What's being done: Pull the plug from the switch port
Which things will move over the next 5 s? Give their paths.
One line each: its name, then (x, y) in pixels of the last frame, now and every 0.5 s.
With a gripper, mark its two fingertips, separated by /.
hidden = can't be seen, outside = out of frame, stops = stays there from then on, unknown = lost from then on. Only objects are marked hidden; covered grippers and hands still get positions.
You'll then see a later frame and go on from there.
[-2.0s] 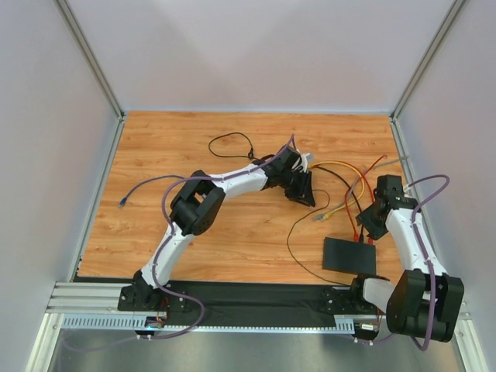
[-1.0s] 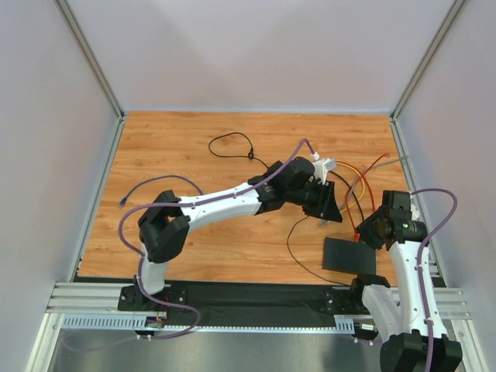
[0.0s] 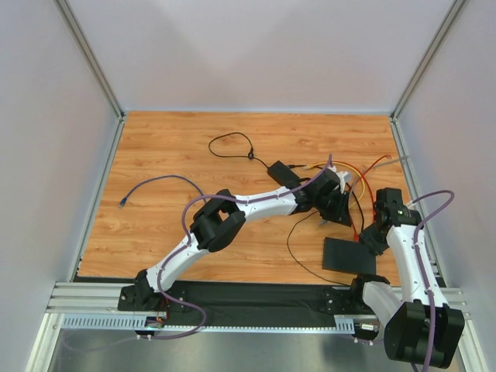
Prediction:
red ethernet cable: (351, 187) (351, 187) (351, 187) (351, 187) (352, 186) (352, 185) (353, 184) (353, 184) (352, 183) (351, 182) (350, 176)
robot's left gripper: (346, 224)/(351, 225) (352, 231)/(357, 232) (350, 235)/(354, 236) (350, 239)/(353, 239) (353, 240)/(356, 240) (355, 240)/(358, 240) (357, 240)/(357, 240) (356, 238)/(356, 238) (355, 236)/(355, 236) (352, 234)/(352, 234) (345, 224)/(346, 224)
robot's right gripper: (366, 245)/(370, 250) (367, 250)/(371, 254) (364, 253)/(367, 258) stops

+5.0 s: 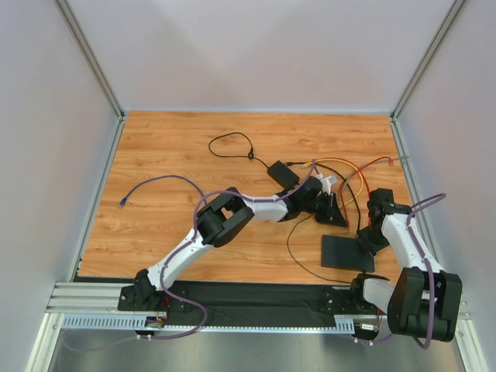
red ethernet cable: (350, 176) (350, 174) (356, 171) stops
robot's left gripper: (345, 224)/(346, 224) (340, 220)/(340, 220) (321, 206)/(321, 206) (320, 196)/(325, 197) (347, 205)/(353, 207) (350, 220)/(355, 221) (354, 225)/(359, 226) (357, 230)/(361, 230) (356, 235)/(360, 235) stops
robot's right gripper: (363, 253)/(363, 253) (363, 253)/(363, 253) (363, 253)/(363, 253) (363, 252)/(363, 252) (371, 242)/(371, 243) (370, 240)/(371, 242) (367, 244)/(368, 246) stops

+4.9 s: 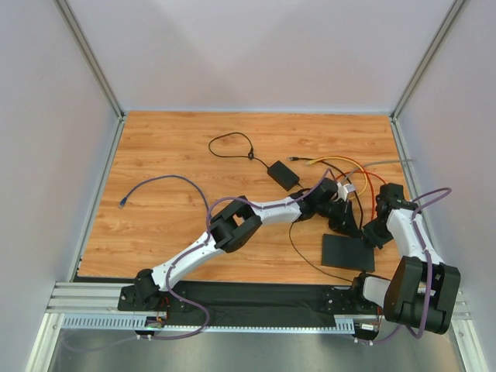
black ethernet cable: (345, 175) (344, 175) (338, 167) (333, 161) (323, 146) stops
grey ethernet cable: (358, 169) (357, 168) (355, 165) (353, 163) (350, 158) stops
robot's left gripper: (360, 237)/(360, 237) (358, 235)/(359, 234) (353, 222)/(353, 222) (347, 212)/(347, 212) (319, 196)/(320, 196) (306, 193)/(310, 194) (318, 183)/(322, 185) (356, 192)/(360, 194) (354, 207)/(358, 208) (361, 215)/(365, 216) (359, 227)/(363, 228)

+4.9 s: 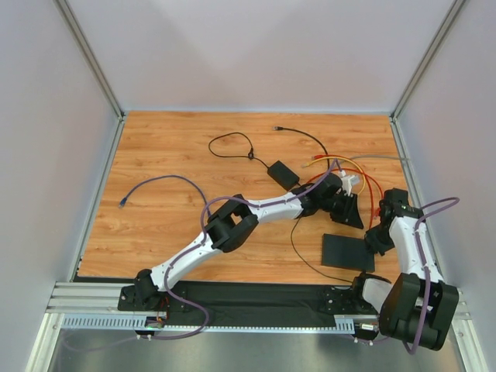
robot's left gripper: (358, 226)/(363, 227) (364, 228)/(368, 228) (360, 228)/(364, 229) (360, 219)/(364, 220) (350, 230)/(353, 232) (353, 229)/(356, 230) (353, 229)/(356, 230) (356, 227)/(359, 228) (357, 225)/(359, 227) (353, 220)/(356, 221) (355, 213)/(357, 213)
robot's right gripper: (370, 250)/(371, 251) (371, 251)/(371, 252) (374, 241)/(377, 245) (400, 190)/(411, 201) (389, 202)/(404, 204) (381, 217)/(392, 217) (379, 224)/(387, 223) (401, 203)/(414, 206) (401, 216)/(410, 229) (387, 243)/(391, 256) (379, 250)/(383, 260)

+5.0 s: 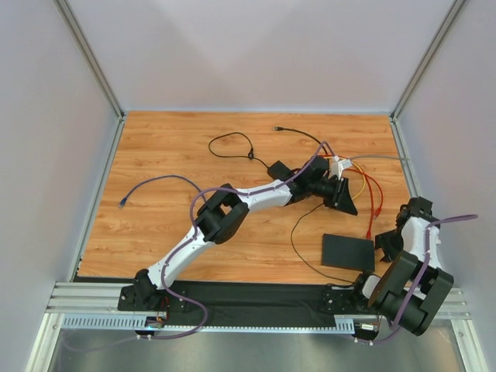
black network switch: (348, 253) (343, 252) (340, 251) (337, 250) (337, 250) (337, 250) (337, 250) (337, 249) (339, 247) stops
robot's left gripper: (355, 213)/(357, 214) (360, 217)/(363, 217) (354, 227)/(357, 227) (354, 232)/(357, 232) (356, 233)/(359, 233) (357, 237)/(359, 236) (357, 238)/(358, 237) (359, 237)/(359, 237) (360, 233)/(360, 233) (359, 230)/(359, 230) (350, 211)/(350, 211)
robot's right gripper: (378, 250)/(383, 260) (371, 246)/(376, 255) (369, 241)/(375, 251) (370, 240)/(375, 248) (361, 242)/(366, 250) (362, 243)/(366, 248) (362, 243)/(366, 248) (363, 243)/(366, 248) (364, 242)/(367, 246) stops

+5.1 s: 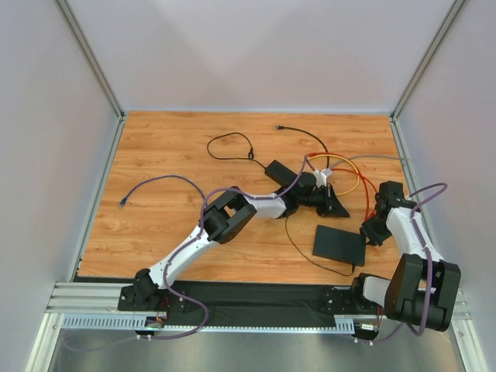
black network switch: (339, 246) (338, 249) (338, 249) (338, 249) (338, 249) (338, 249) (338, 249) (338, 249) (335, 241) (332, 237) (331, 236)
red ethernet cable: (360, 173) (358, 173) (358, 173) (358, 173) (358, 173) (358, 173) (358, 173) (358, 173) (355, 168) (349, 164) (347, 162)
robot's left gripper: (349, 216)/(349, 216) (339, 233)/(339, 233) (356, 225)/(359, 225) (352, 233)/(356, 232) (354, 234)/(359, 233) (356, 234)/(358, 233) (356, 233)/(357, 233) (356, 231)/(356, 231) (356, 223)/(356, 223) (349, 218)/(349, 218) (345, 217)/(345, 217)
robot's right gripper: (364, 239)/(368, 243) (362, 240)/(365, 245) (361, 240)/(365, 245) (361, 240)/(365, 245) (361, 240)/(365, 245) (362, 240)/(365, 245) (362, 240)/(365, 245) (361, 240)/(365, 244) (361, 234)/(364, 238) (356, 229)/(358, 232) (354, 229)/(356, 231)

